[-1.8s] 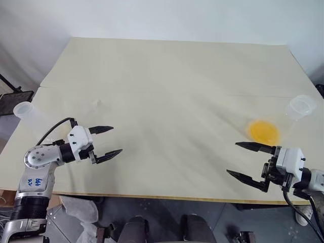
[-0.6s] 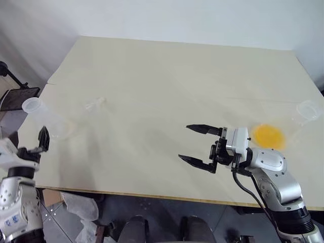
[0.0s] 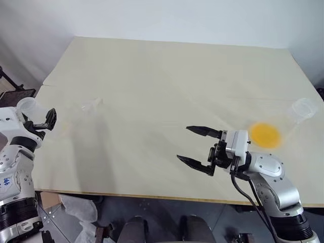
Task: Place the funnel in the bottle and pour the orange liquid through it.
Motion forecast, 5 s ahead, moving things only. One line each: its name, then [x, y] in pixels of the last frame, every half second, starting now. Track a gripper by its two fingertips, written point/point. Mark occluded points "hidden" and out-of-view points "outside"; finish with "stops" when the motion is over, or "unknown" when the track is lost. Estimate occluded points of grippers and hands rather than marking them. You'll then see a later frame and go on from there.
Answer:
small frosted plastic bottle: [46, 119] [45, 116] [131, 116] [185, 118] [188, 121] [185, 119] stops
left gripper: [24, 110]/[54, 108] [23, 105]/[48, 102] [124, 101]/[139, 112] [189, 100]/[197, 121] [192, 101]/[197, 124] [173, 98]/[179, 118] [142, 100]/[153, 114] [111, 102]/[128, 109] [94, 101]/[115, 104] [94, 102]/[115, 103] [92, 103]/[114, 104]
right gripper: [186, 128]/[176, 155] [184, 128]/[174, 155] [227, 138]/[209, 160] [250, 141]/[227, 161] [245, 134]/[220, 154] [234, 130]/[212, 151] [221, 128]/[202, 151] [207, 126]/[191, 150] [201, 125]/[187, 150] [205, 125]/[189, 150] [206, 124]/[189, 148]

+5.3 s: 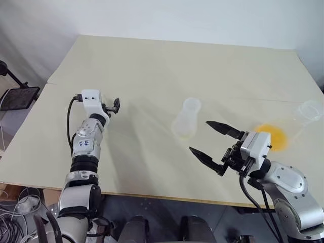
clear plastic funnel: [96, 105] [102, 96] [109, 84] [171, 71] [181, 85] [184, 83] [186, 85] [192, 97] [193, 100] stops
left gripper: [97, 97]/[118, 98] [102, 93]/[115, 94] [110, 85]/[112, 86] [165, 76]/[165, 79] [178, 91]/[177, 94] [181, 87]/[180, 90] [182, 86]/[181, 89] [190, 93]/[186, 101] [185, 87]/[180, 106] [168, 85]/[167, 110] [161, 96]/[162, 119]
right gripper: [206, 122]/[189, 147] [209, 124]/[192, 148] [214, 126]/[196, 148] [262, 130]/[233, 147] [266, 130]/[234, 144] [262, 132]/[230, 146] [259, 132]/[228, 146] [256, 129]/[224, 145] [264, 128]/[232, 143] [286, 128]/[253, 139] [301, 124]/[271, 128]

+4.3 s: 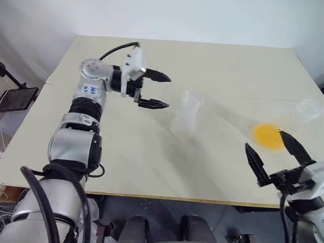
large clear conical flask: [285, 126] [285, 126] [285, 126] [285, 126] [285, 125] [281, 119] [264, 95] [251, 83] [238, 72] [231, 65] [229, 63]
left gripper: [171, 81]/[170, 106] [164, 92]/[164, 116] [157, 103]/[159, 125] [152, 113]/[155, 135] [152, 111]/[157, 133] [152, 110]/[157, 132] [153, 109]/[159, 132] [156, 109]/[162, 131] [158, 108]/[166, 130] [161, 108]/[169, 130] [161, 109]/[170, 131]
right gripper: [279, 130]/[246, 143] [295, 126]/[264, 132] [310, 121]/[282, 122] [320, 117]/[295, 113] [305, 112]/[280, 108] [302, 99]/[279, 96] [274, 77]/[252, 75] [246, 77]/[234, 68] [217, 77]/[215, 61] [203, 78]/[203, 58] [200, 79]/[199, 59]

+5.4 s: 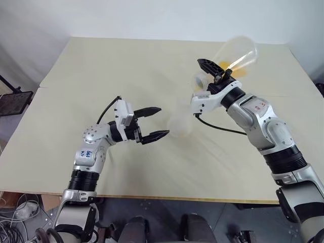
large clear conical flask: [228, 61] [229, 59] [229, 57] [229, 55] [229, 51] [230, 51] [230, 51] [229, 50] [231, 47] [234, 49] [255, 79]
left gripper: [161, 109]/[170, 131] [162, 106]/[171, 128] [162, 104]/[172, 125] stops
right gripper: [199, 80]/[197, 60] [198, 80]/[196, 59] [198, 79]/[195, 59] [197, 78]/[194, 58] [197, 76]/[193, 55] [198, 76]/[194, 56] [198, 77]/[194, 57] [197, 76]/[193, 56] [198, 74]/[194, 54] [203, 74]/[198, 54] [243, 83]/[230, 72]

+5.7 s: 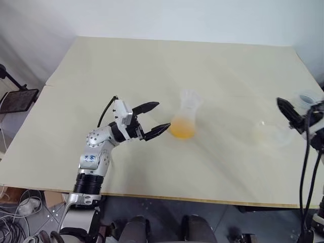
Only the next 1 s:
large clear conical flask: [285, 123] [304, 135] [311, 142]

